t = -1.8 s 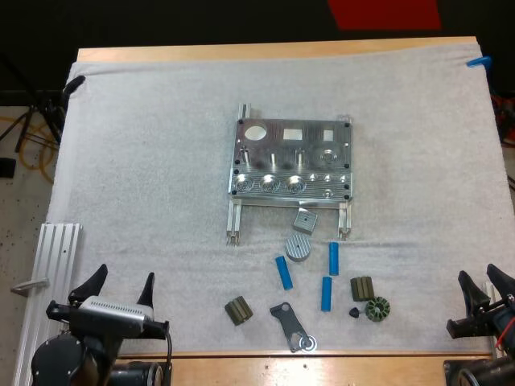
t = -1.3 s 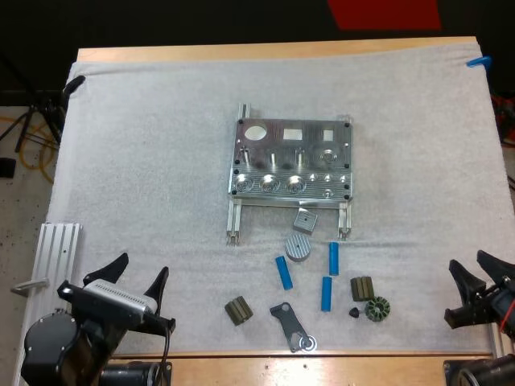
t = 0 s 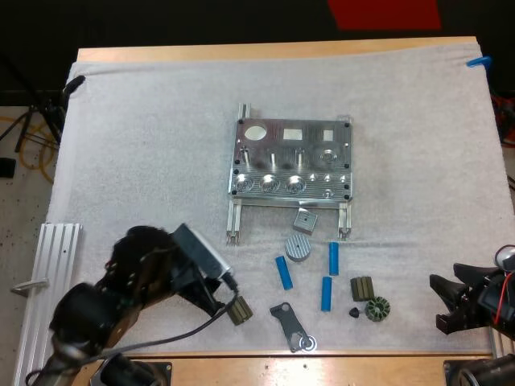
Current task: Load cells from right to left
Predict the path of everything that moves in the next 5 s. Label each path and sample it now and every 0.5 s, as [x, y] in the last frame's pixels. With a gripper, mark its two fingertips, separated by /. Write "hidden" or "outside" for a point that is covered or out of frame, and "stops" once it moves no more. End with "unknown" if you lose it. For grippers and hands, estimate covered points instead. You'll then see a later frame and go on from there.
blue cylindrical battery cell: [284, 273] [284, 273] hidden hidden hidden hidden [285, 272] [272, 267] [263, 266] [255, 265] [255, 267]
robot's left gripper: [205, 242]/[233, 264] [241, 258]/[270, 271] [281, 267]/[310, 270] [279, 274]/[309, 273] [286, 278]/[313, 275] [287, 282]/[313, 277] [294, 281]/[304, 280] [276, 273]/[286, 277] [265, 262]/[274, 270] [251, 262]/[258, 273] [251, 260]/[255, 273]
robot's right gripper: [432, 281]/[454, 263] [432, 282]/[454, 264] [432, 282]/[454, 264] [432, 282]/[454, 264] [432, 282]/[454, 264] [429, 285]/[450, 266] [429, 286]/[450, 266] [428, 286]/[450, 266] [409, 283]/[428, 264] [377, 264]/[390, 246] [352, 261]/[364, 241]

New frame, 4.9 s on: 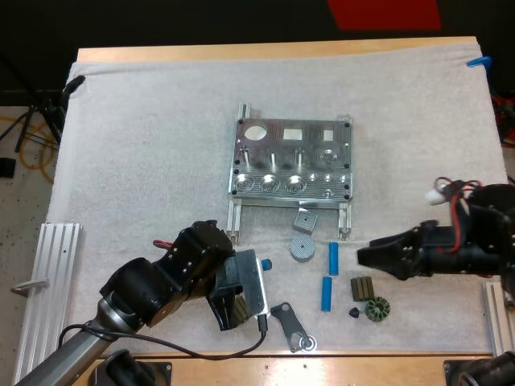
robot's left gripper: [251, 260]/[255, 273] [252, 259]/[256, 272] [257, 252]/[261, 265] [257, 253]/[261, 265] [257, 253]/[261, 265] [258, 254]/[262, 266] [259, 255]/[263, 267] [261, 256]/[264, 269] [265, 254]/[269, 267] stops
robot's right gripper: [359, 257]/[369, 239] [302, 274]/[314, 254] [286, 264]/[299, 247] [283, 261]/[296, 243] [283, 262]/[295, 244] [270, 267]/[283, 249] [269, 265]/[282, 247] [268, 265]/[282, 248] [266, 264]/[279, 248] [269, 259]/[276, 252] [270, 259]/[275, 252]

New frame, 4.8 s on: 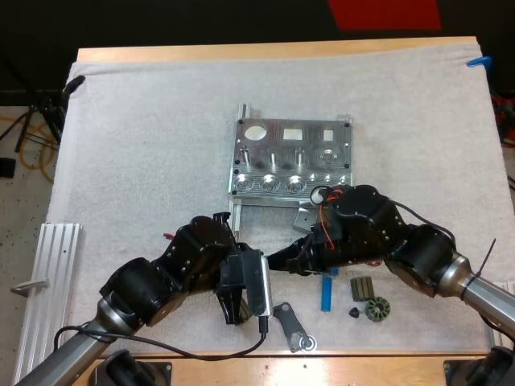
blue cylindrical battery cell: hidden hidden hidden [291, 248] [319, 244] [348, 213] [359, 202] hidden hidden hidden hidden
robot's left gripper: [266, 253]/[270, 266] [264, 245]/[272, 273] [262, 238]/[274, 272] [242, 236]/[263, 266] [204, 227]/[236, 244] [183, 222]/[219, 232] [187, 224]/[222, 235] [198, 230]/[231, 245] stops
robot's right gripper: [270, 259]/[275, 252] [270, 259]/[275, 252] [270, 259]/[275, 251] [292, 249]/[298, 241] [312, 246]/[317, 236] [346, 219]/[351, 207] [358, 207]/[363, 194] [348, 194]/[352, 182] [342, 174]/[345, 163] stops

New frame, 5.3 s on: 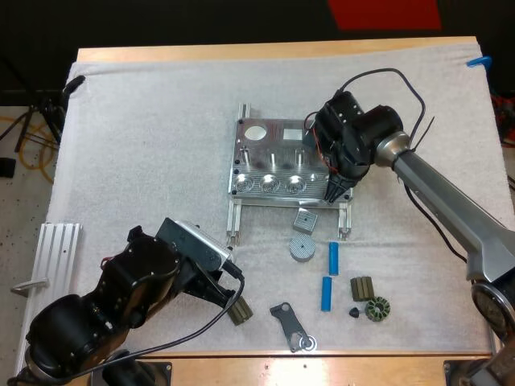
robot's left gripper: [201, 232]/[234, 247] [201, 232]/[234, 247] [201, 232]/[234, 247] [201, 232]/[234, 247] [202, 235]/[234, 251] [203, 235]/[235, 250] [203, 235]/[235, 250] [203, 235]/[235, 251] [205, 231]/[236, 250] [213, 231]/[241, 255] [217, 229]/[244, 256]
robot's right gripper: [344, 173]/[347, 162] [344, 175]/[346, 164] [344, 174]/[347, 164] [338, 175]/[345, 151] [337, 160]/[345, 136] [345, 161]/[353, 137] [350, 160]/[359, 136] [351, 157]/[362, 135] [368, 162]/[384, 139] [379, 178]/[397, 154] [396, 221]/[413, 197]

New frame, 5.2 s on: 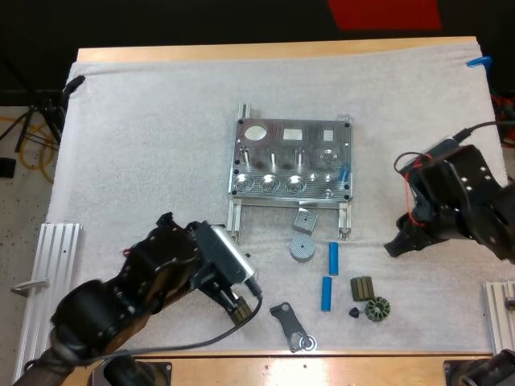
robot's left gripper: [226, 229]/[252, 254] [239, 234]/[268, 249] [260, 253]/[290, 269] [304, 274]/[333, 290] [319, 298]/[348, 309] [318, 313]/[346, 323] [330, 312]/[358, 320] [324, 298]/[352, 305] [333, 303]/[344, 306] [321, 292]/[331, 299] [308, 283]/[315, 294]
robot's right gripper: [402, 227]/[420, 203] [409, 226]/[429, 201] [410, 232]/[429, 206] [410, 260]/[427, 232] [419, 265]/[437, 237] [419, 265]/[437, 237] [419, 265]/[437, 237] [419, 265]/[437, 237] [419, 265]/[437, 237] [418, 263]/[436, 235] [408, 267]/[424, 239]

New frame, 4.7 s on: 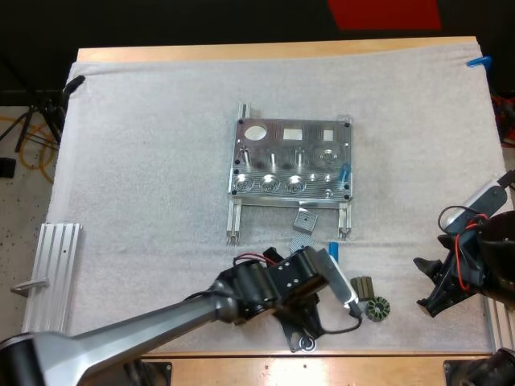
blue cylindrical battery cell: hidden hidden [295, 284] [295, 284] [297, 284] hidden hidden hidden [308, 277] [321, 278] [330, 275]
robot's left gripper: [318, 288]/[326, 297] [298, 285]/[304, 298] [290, 281]/[296, 294] [290, 281]/[296, 294] [293, 281]/[298, 294] [305, 279]/[310, 293] [307, 278]/[312, 291] [307, 278]/[312, 291] [299, 274]/[312, 305] [277, 265]/[296, 292] [240, 247]/[268, 265]
robot's right gripper: [418, 263]/[436, 235] [400, 265]/[416, 235] [366, 284]/[377, 257] [342, 280]/[354, 263] [325, 274]/[336, 261] [311, 278]/[322, 265] [311, 278]/[318, 269] [312, 276]/[317, 270] [313, 273]/[317, 266] [326, 276]/[331, 268] [336, 268]/[341, 259]

